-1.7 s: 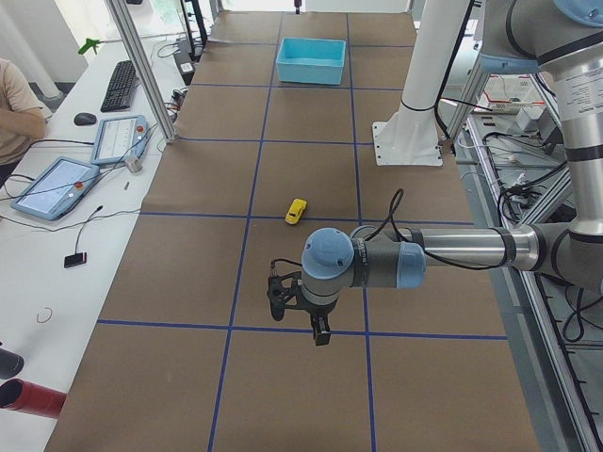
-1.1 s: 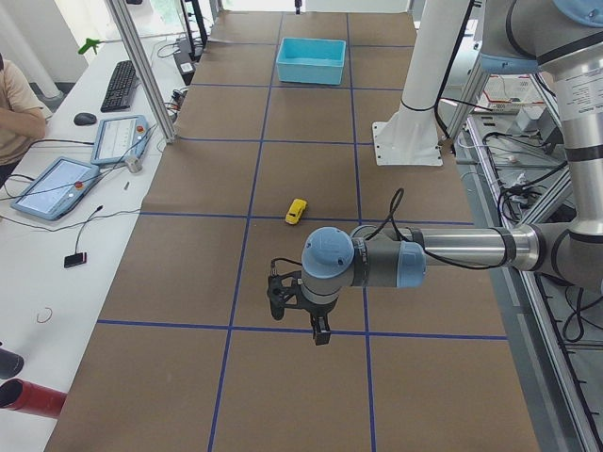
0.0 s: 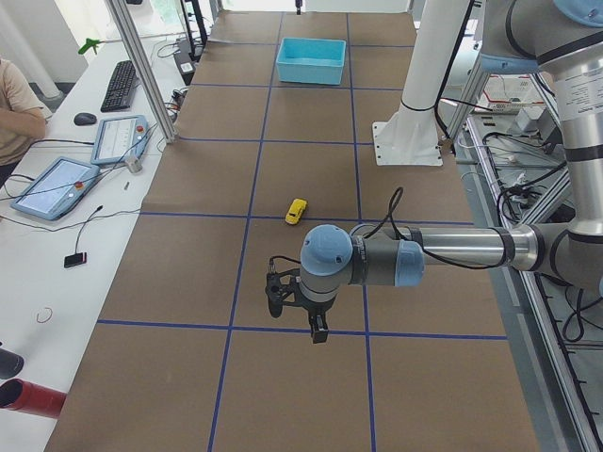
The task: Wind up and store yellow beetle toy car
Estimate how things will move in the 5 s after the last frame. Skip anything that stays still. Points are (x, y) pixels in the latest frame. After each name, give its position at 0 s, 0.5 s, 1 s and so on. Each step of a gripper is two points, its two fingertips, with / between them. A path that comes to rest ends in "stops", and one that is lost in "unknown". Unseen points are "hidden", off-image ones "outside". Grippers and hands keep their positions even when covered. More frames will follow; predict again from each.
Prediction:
robot's left gripper: (315, 334)/(310, 298) (310, 329)/(307, 294) (298, 309)/(298, 274) (284, 247)/(295, 220) (285, 196)/(304, 178) (301, 174)/(323, 164) (295, 179)/(320, 179) (292, 185)/(315, 191) (284, 190)/(305, 198) (284, 194)/(305, 202) (285, 199)/(306, 207)

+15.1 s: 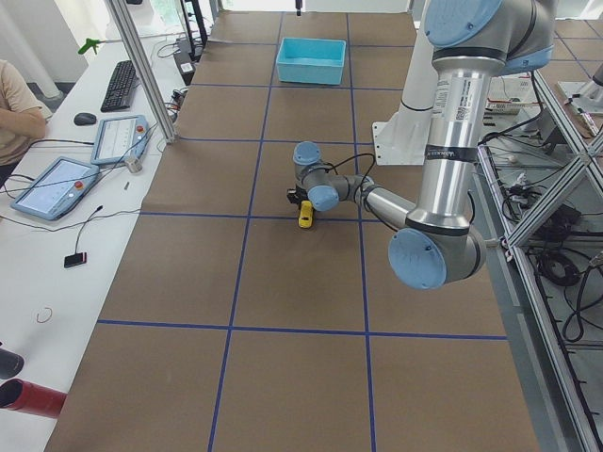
robot's left gripper: (301, 208)/(313, 210) (302, 210)/(315, 212) (303, 212)/(316, 214) (304, 213)/(317, 215) (304, 214)/(317, 216) (306, 216)/(318, 217) (306, 217)/(319, 218) (307, 218)/(319, 219) stops

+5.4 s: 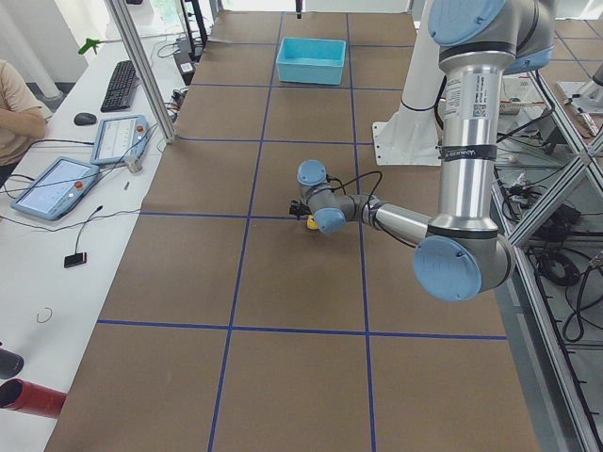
yellow beetle toy car: (314, 217) (320, 179) (323, 156) (325, 141) stops
robot's left gripper: (301, 219)/(323, 223) (294, 219)/(318, 223) (275, 230)/(301, 230) (250, 258)/(275, 243) (249, 290)/(263, 262) (260, 313)/(269, 280) (268, 329)/(275, 294) (270, 335)/(276, 300) (271, 339)/(276, 303) stops
robot's right gripper: (301, 22)/(303, 15) (301, 22)/(303, 15) (300, 22)/(301, 15) (297, 25)/(297, 18) (283, 33)/(281, 25) (278, 47)/(269, 40) (290, 59)/(275, 55) (310, 86)/(291, 82) (335, 109)/(315, 105) (341, 118)/(321, 114) (336, 128)/(316, 122)

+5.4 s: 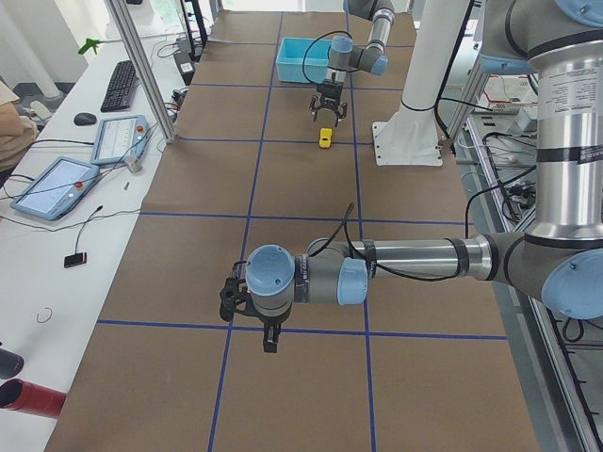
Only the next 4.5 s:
yellow beetle toy car: (325, 137) (325, 137) (325, 137) (325, 137) (325, 137) (320, 129) (308, 111) (305, 92) (309, 73) (312, 53)
robot's right gripper: (335, 129)/(315, 124) (331, 135)/(312, 129) (330, 138)/(311, 132) (331, 141)/(312, 135) (331, 142)/(316, 138) (329, 136)/(321, 134) (314, 117)/(305, 115) (301, 91)/(293, 88) (313, 71)/(305, 69) (319, 51)/(311, 49)

